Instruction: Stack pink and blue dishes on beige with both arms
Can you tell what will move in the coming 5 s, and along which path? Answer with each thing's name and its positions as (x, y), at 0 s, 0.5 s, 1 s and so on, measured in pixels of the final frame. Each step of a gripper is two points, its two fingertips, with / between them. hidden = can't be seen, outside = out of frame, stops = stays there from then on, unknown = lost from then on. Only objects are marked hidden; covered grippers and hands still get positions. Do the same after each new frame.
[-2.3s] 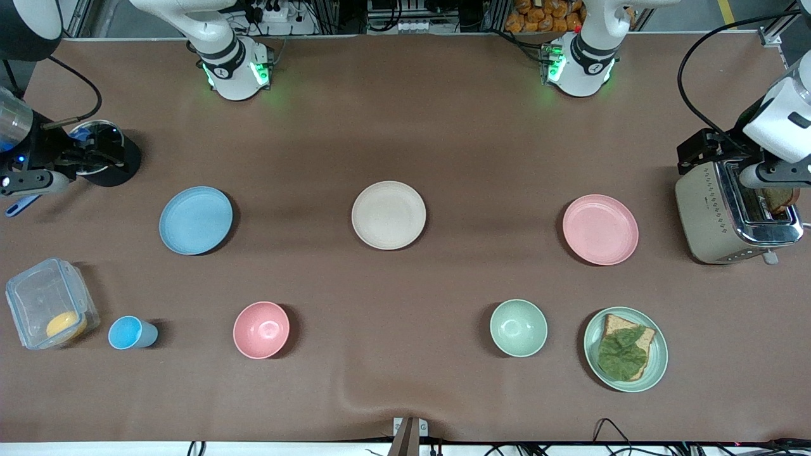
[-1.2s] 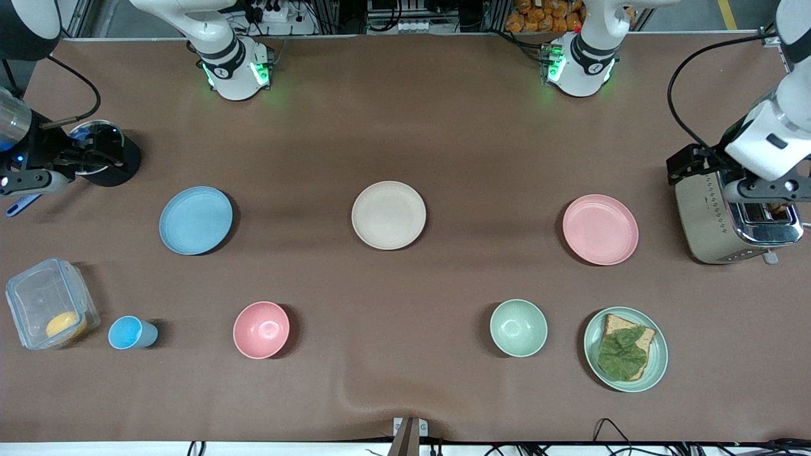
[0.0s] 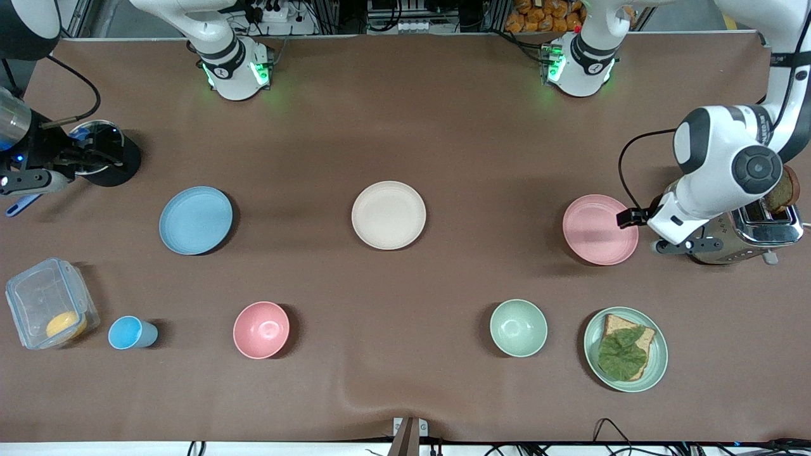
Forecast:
pink plate: (601, 229) (601, 229) (601, 229) (601, 229) (600, 230) (592, 238) (592, 242) (590, 243) (583, 244) (579, 244) (575, 243)
robot's left gripper: (622, 226)/(660, 224) (619, 230)/(653, 228) (615, 231)/(648, 229) (620, 231)/(646, 229) (629, 231)/(635, 230) (626, 235)/(628, 234) (631, 236)/(633, 236) (633, 241)/(635, 241) (625, 243)/(628, 243) stops

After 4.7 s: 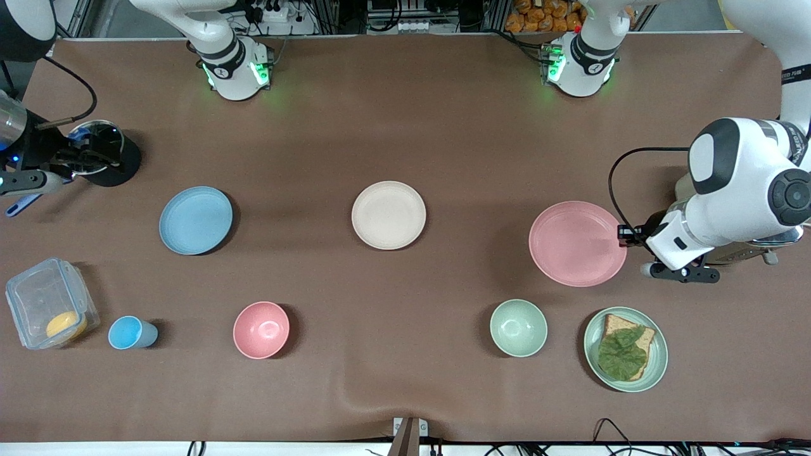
pink plate: (578, 243) (573, 243) (509, 229) (443, 214) (388, 204) (389, 208) stops
robot's left gripper: (622, 243)/(624, 243) (617, 243)/(619, 243) (561, 233)/(562, 233) (447, 207)/(449, 207) (425, 203)/(427, 203) (424, 205)/(425, 205) (421, 207)/(422, 207) (416, 208)/(427, 209) (422, 224)/(456, 226) (537, 207)/(583, 204) (611, 187)/(661, 179)
robot's right gripper: (73, 174)/(121, 168) (73, 174)/(121, 168) (73, 174)/(121, 168) (72, 174)/(120, 168) (72, 174)/(120, 168) (72, 174)/(120, 168) (74, 171)/(121, 166) (84, 181)/(128, 177) (85, 191)/(125, 191) (125, 229)/(156, 229) (140, 242)/(167, 237)

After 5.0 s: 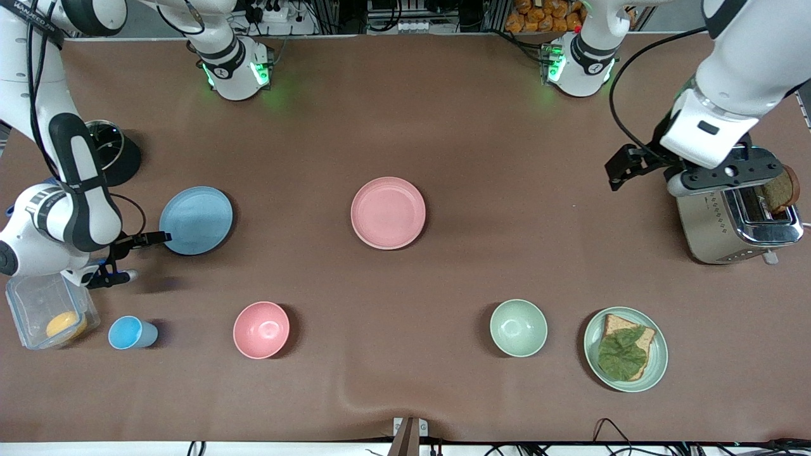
blue plate: (196, 220) (196, 220) (199, 220) (217, 217) (261, 211) (304, 205) (340, 203) (363, 207) (387, 212) stops
robot's left gripper: (613, 186)/(663, 179) (661, 189)/(713, 185) (675, 185)/(730, 183) (675, 184)/(730, 182) (673, 183)/(728, 182) (666, 187)/(720, 186) (662, 189)/(715, 188) (662, 189)/(715, 188) (668, 188)/(722, 186) stops
robot's right gripper: (140, 242)/(167, 236) (146, 237)/(171, 231) (157, 232)/(173, 227) (169, 221)/(169, 220) (183, 208)/(184, 208) (255, 207)/(256, 207) (324, 211)/(325, 210) (348, 211)/(351, 210) (319, 231)/(345, 220) (221, 222)/(258, 206) (108, 193)/(155, 180)

